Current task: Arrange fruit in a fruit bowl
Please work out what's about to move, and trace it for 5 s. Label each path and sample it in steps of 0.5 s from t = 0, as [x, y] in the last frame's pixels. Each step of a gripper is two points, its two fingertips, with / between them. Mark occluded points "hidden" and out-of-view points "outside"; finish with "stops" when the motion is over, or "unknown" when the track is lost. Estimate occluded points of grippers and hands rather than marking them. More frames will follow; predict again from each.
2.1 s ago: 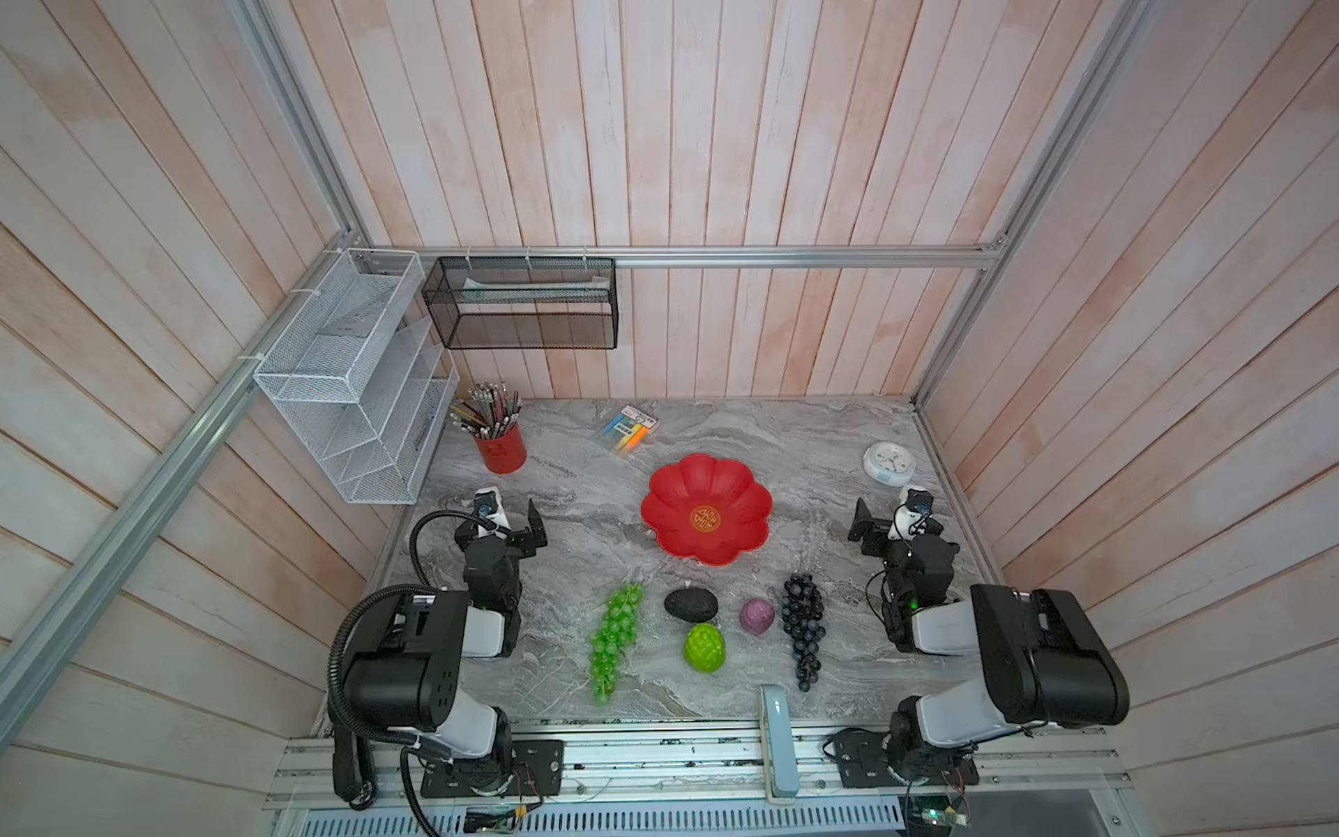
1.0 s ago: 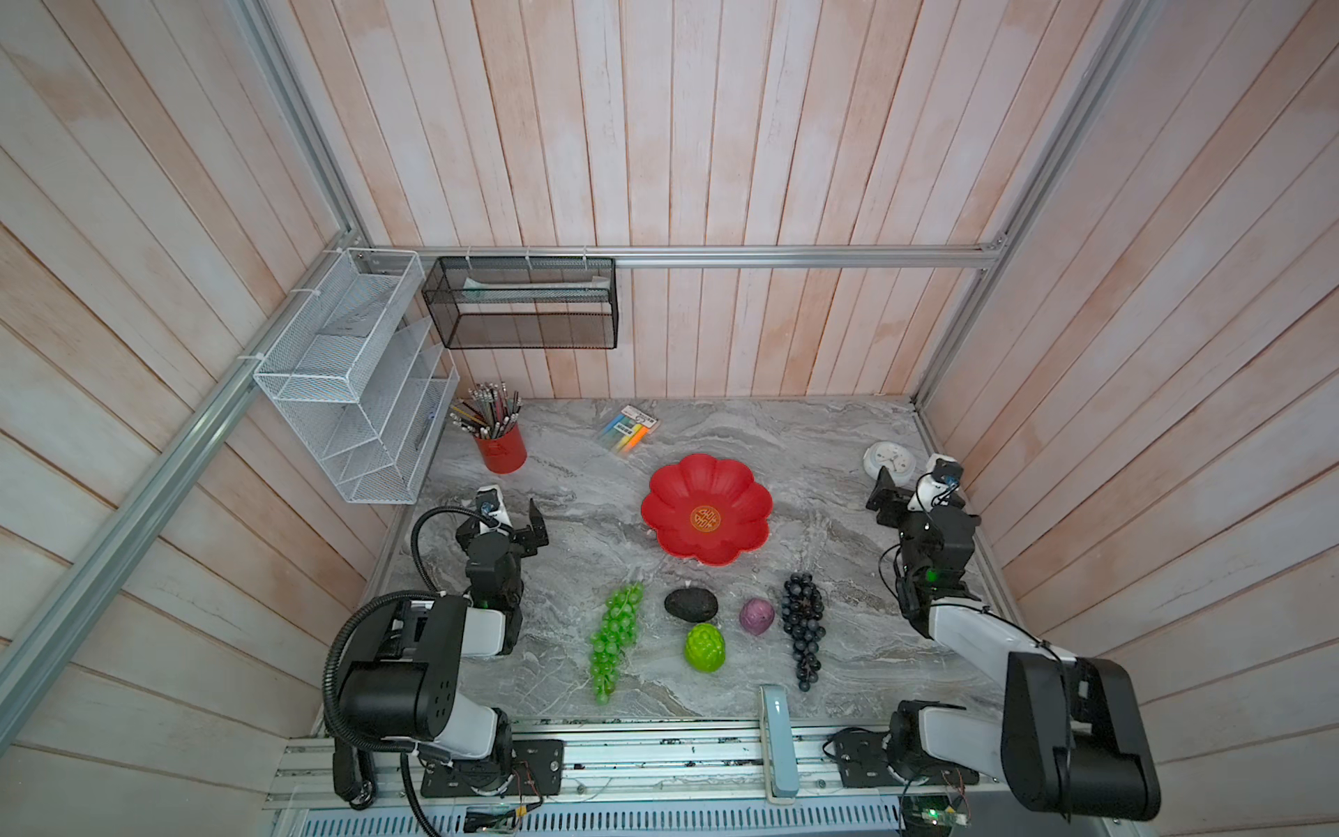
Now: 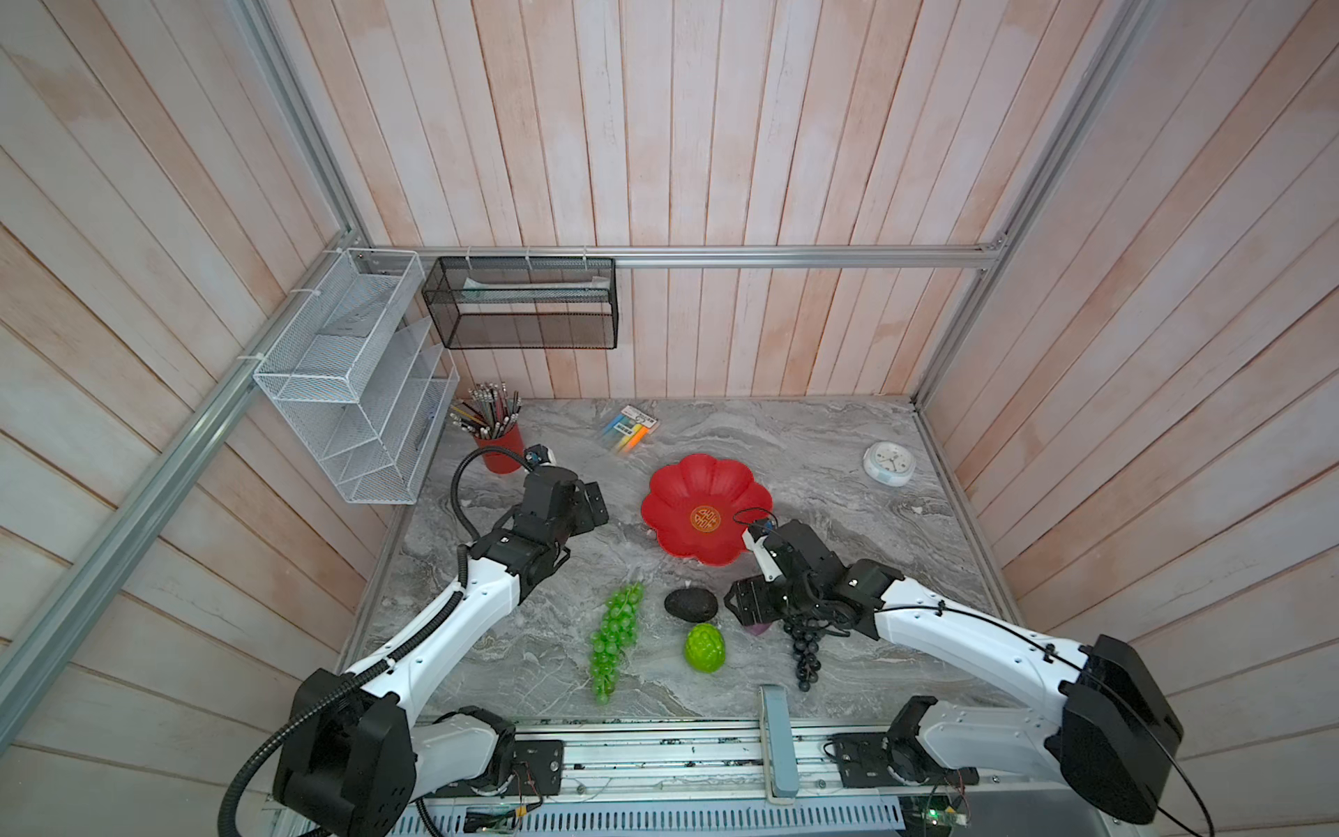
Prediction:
purple round fruit: [755, 615] [755, 615] [755, 615] hidden hidden hidden hidden hidden [718, 500] stops
robot's left gripper: [545, 507]/[596, 492] [550, 510]/[599, 492] [549, 513]/[598, 494] [549, 513]/[597, 493] [545, 511]/[594, 492] [538, 511]/[589, 493] [539, 514]/[590, 497] [549, 509]/[600, 495] [605, 533]/[655, 532] [667, 569]/[709, 590] [675, 577]/[712, 604]
robot's right gripper: [727, 600]/[764, 590] [734, 621]/[771, 610] [738, 617]/[769, 608] [743, 617]/[766, 610] [745, 538]/[768, 535] [708, 487]/[728, 483] [705, 494]/[724, 490] [700, 501]/[726, 493] [708, 470]/[742, 458] [781, 495]/[818, 491] [774, 496]/[808, 493]

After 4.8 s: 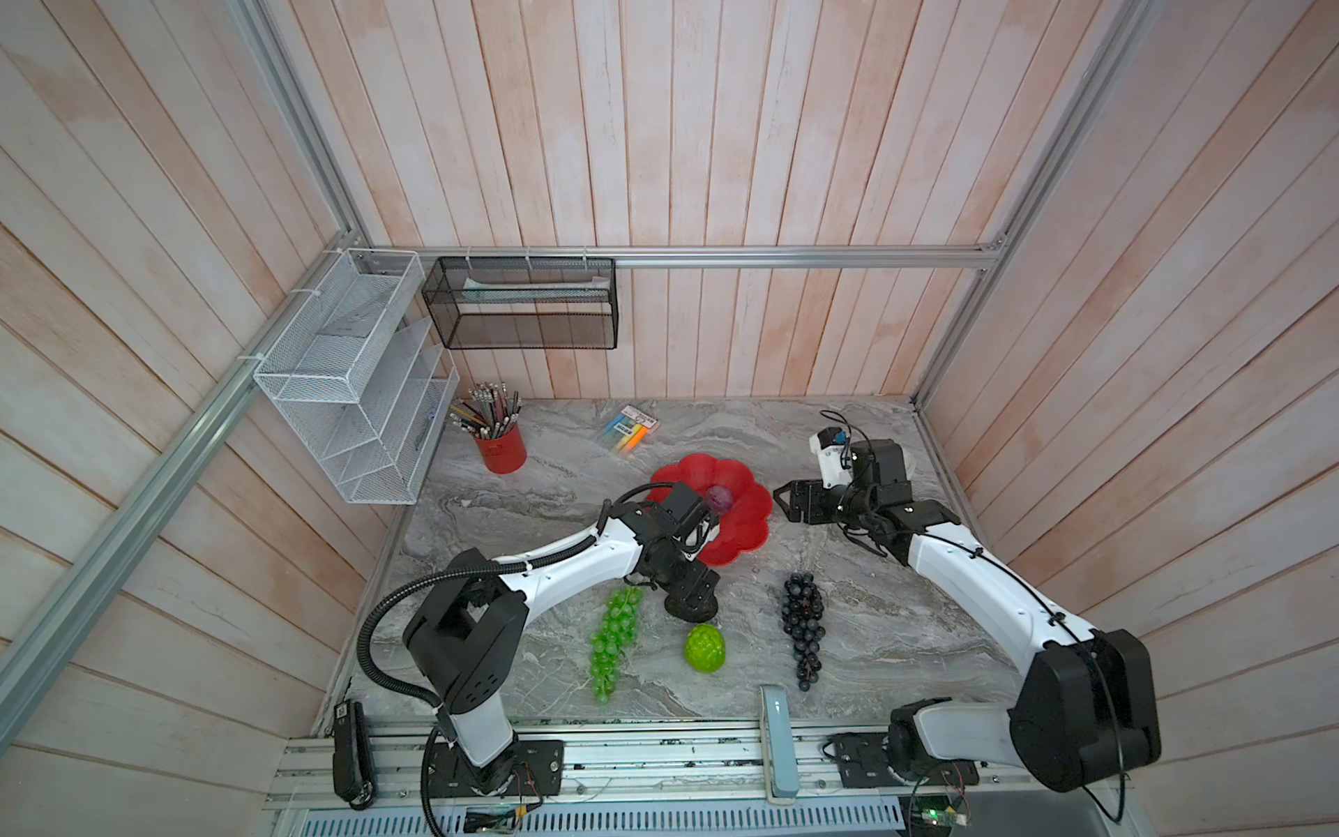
dark avocado: [690, 605] [690, 605] [690, 603] [684, 589] [686, 517] [686, 490] stops
robot's left gripper: [672, 574]/[710, 599] [673, 588]/[709, 615] [679, 594]/[704, 611] [675, 583]/[697, 596] [677, 505]/[702, 512] [676, 476]/[698, 478] [685, 487]/[707, 489] [685, 491]/[706, 492] [681, 493]/[709, 494] [666, 481]/[697, 482] [609, 519]/[649, 515]
robot's right gripper: [775, 494]/[810, 492] [774, 494]/[808, 492] [773, 495]/[807, 493] [773, 492]/[805, 490] [753, 480]/[785, 474] [749, 497]/[782, 490] [749, 500]/[782, 492] [750, 507]/[783, 499] [751, 506]/[785, 498] [739, 517]/[772, 507] [690, 625]/[720, 597]

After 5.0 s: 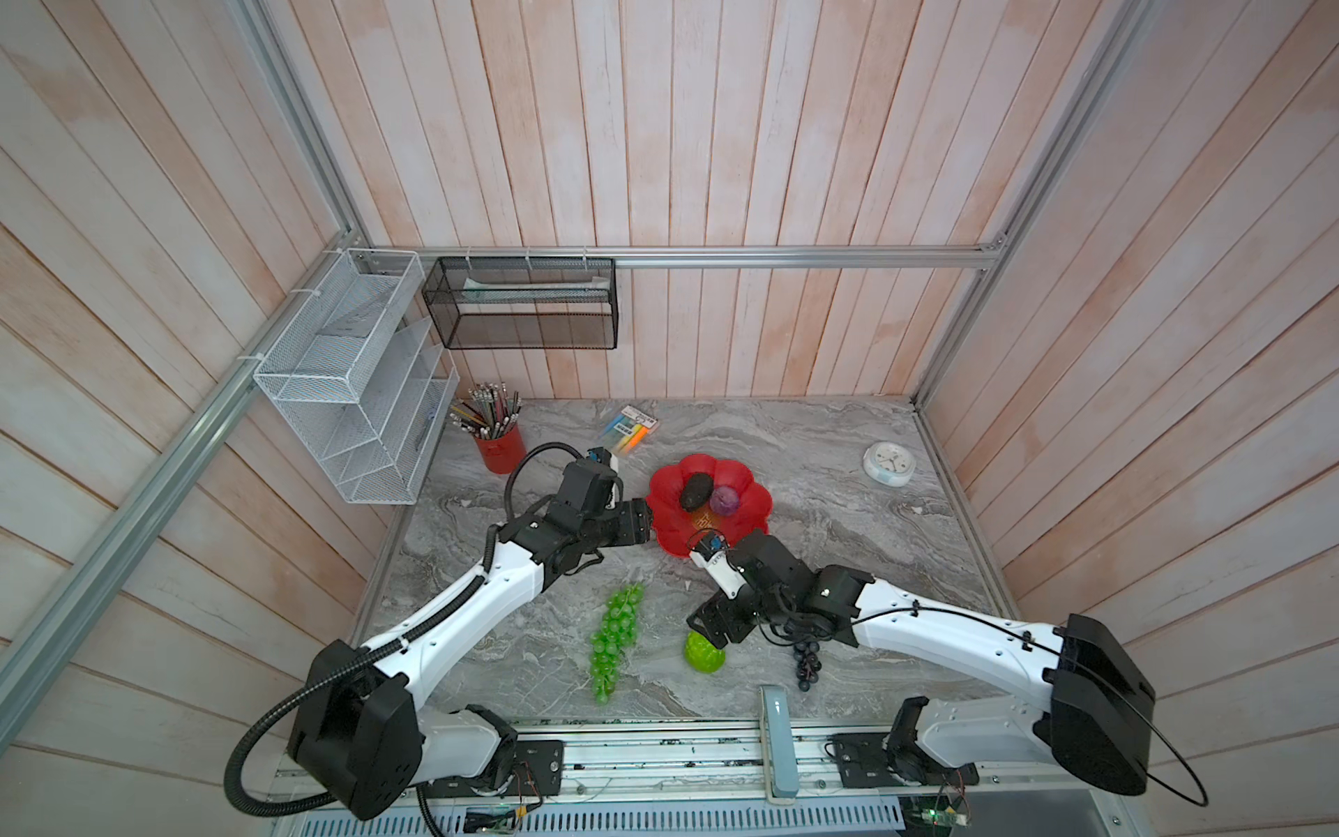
bumpy green round fruit: [705, 647] [725, 650] [730, 652] [727, 650] [724, 647] [727, 581] [718, 525] [709, 513] [701, 516] stops
robot's left gripper: [611, 518]/[651, 515] [591, 528]/[631, 522] [591, 528]/[631, 522] [593, 531]/[633, 525] [594, 531]/[633, 525] [592, 529]/[631, 523] [587, 531]/[627, 524] [581, 540]/[621, 532] [576, 544]/[616, 535] [587, 563]/[627, 555] [610, 577]/[636, 574]
robot's right gripper: [690, 621]/[721, 592] [690, 650]/[722, 622] [696, 657]/[731, 627] [711, 671]/[742, 644] [709, 666]/[734, 644] [711, 596]/[739, 580] [709, 522]/[737, 512] [692, 520]/[718, 512] [685, 524]/[712, 515] [682, 518]/[715, 505] [696, 497]/[732, 483]

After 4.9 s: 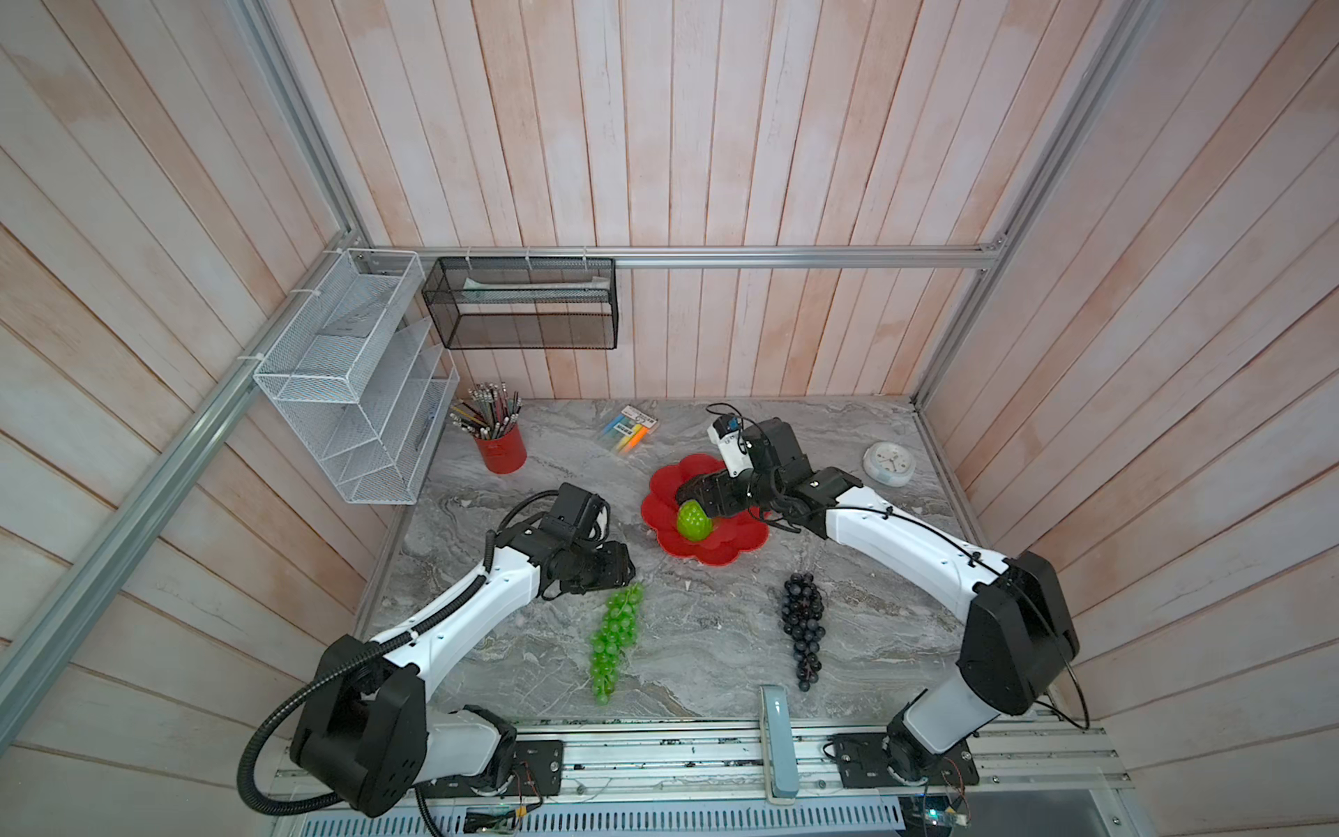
green grape bunch: [613, 638] [614, 638] [615, 638] [615, 638] [617, 638] [617, 638] [616, 640] [615, 640] [624, 629] [670, 565] [708, 515]
robot's left gripper: [606, 577]/[634, 573] [619, 590]/[646, 590] [632, 593]/[649, 594] [629, 591]/[652, 594] [632, 586]/[658, 593] [636, 588]/[655, 595] [634, 595]/[649, 601] [640, 599]/[643, 600] [640, 587]/[640, 587] [674, 527]/[674, 528] [724, 482]/[724, 482]
robot's right gripper: [691, 490]/[727, 475] [699, 509]/[734, 496] [698, 508]/[732, 496] [697, 511]/[730, 498] [702, 526]/[735, 514] [711, 534]/[745, 523] [712, 536]/[745, 526] [712, 537]/[744, 526] [712, 536]/[744, 526] [724, 511]/[759, 501] [744, 505]/[778, 499]

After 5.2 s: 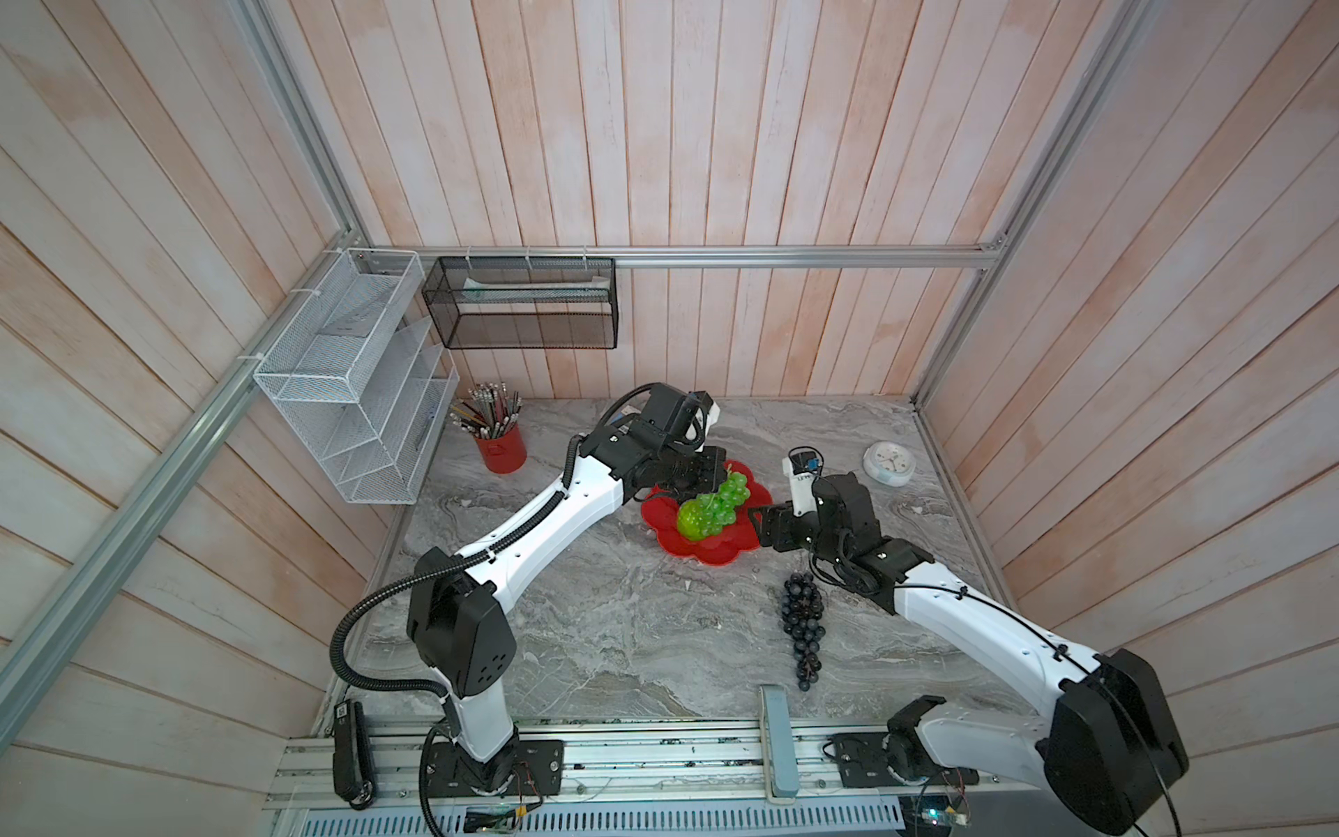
green grape bunch: [716, 506] [704, 521] [684, 521] stops
robot's left gripper: [725, 476]/[725, 477] [707, 504]/[708, 504] [674, 499]/[675, 499] [663, 494]/[664, 493] [659, 479]/[666, 478] [662, 470]/[680, 466] [634, 481]/[656, 478] [627, 503]/[649, 499] [626, 514]/[648, 510] stops
robot's right gripper: [749, 511]/[784, 506] [749, 511]/[783, 506] [734, 514]/[765, 508] [713, 518]/[738, 510] [699, 529]/[721, 521] [707, 516]/[730, 508] [783, 525]/[810, 526] [810, 565]/[838, 577] [798, 574]/[818, 585] [788, 569]/[802, 577] [796, 562]/[810, 571]

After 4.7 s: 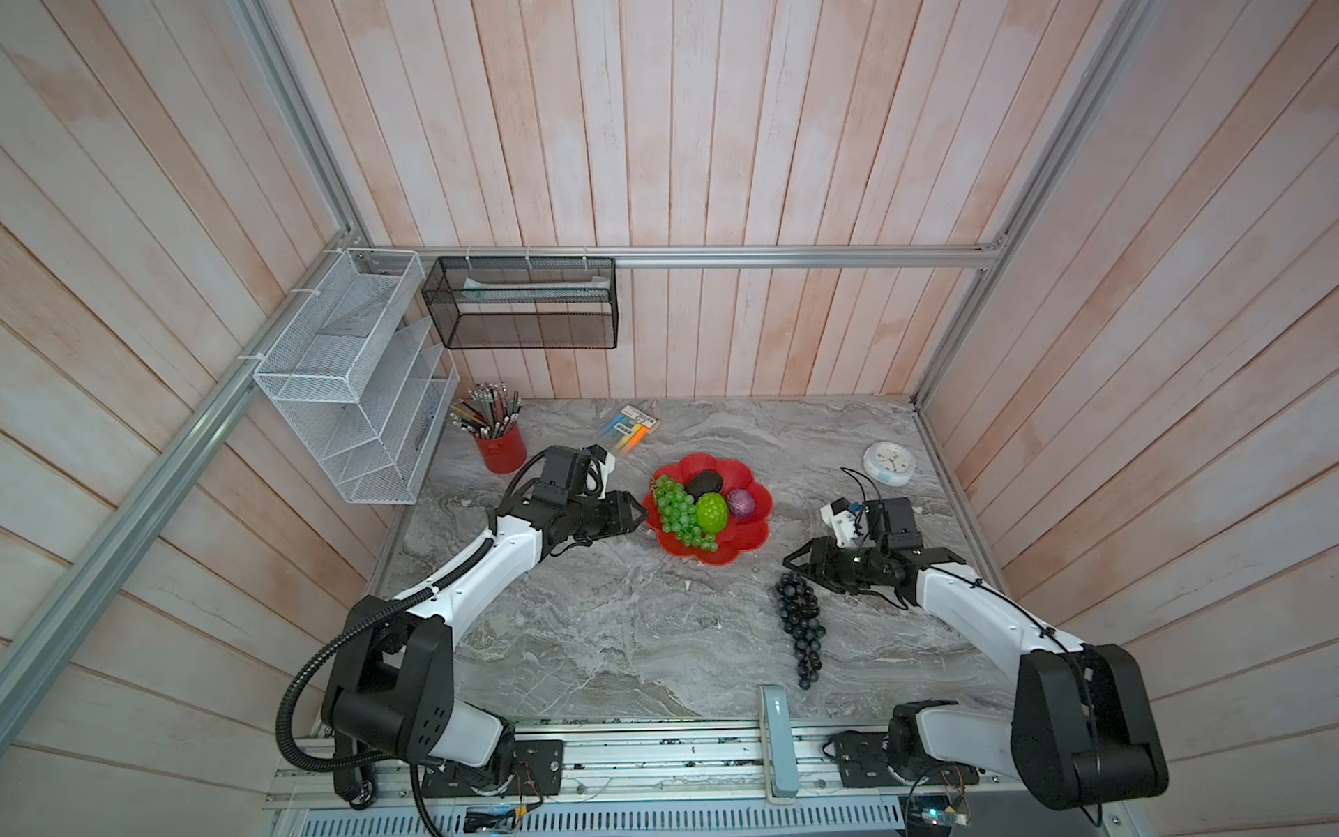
black grape bunch: [801, 621] [801, 621] [801, 621] [801, 621] [798, 611] [780, 572] [762, 533] [729, 518] [698, 517] [694, 520] [713, 526]
robot's right gripper: [785, 562]/[798, 570] [803, 563]/[822, 574] [803, 575]/[818, 587] [801, 574]/[804, 575] [810, 558]/[811, 559] [804, 525]/[804, 525] [780, 459]/[781, 459] [733, 472]/[734, 472] [696, 478]/[697, 478] [696, 477]/[697, 477] [729, 496]/[730, 496]

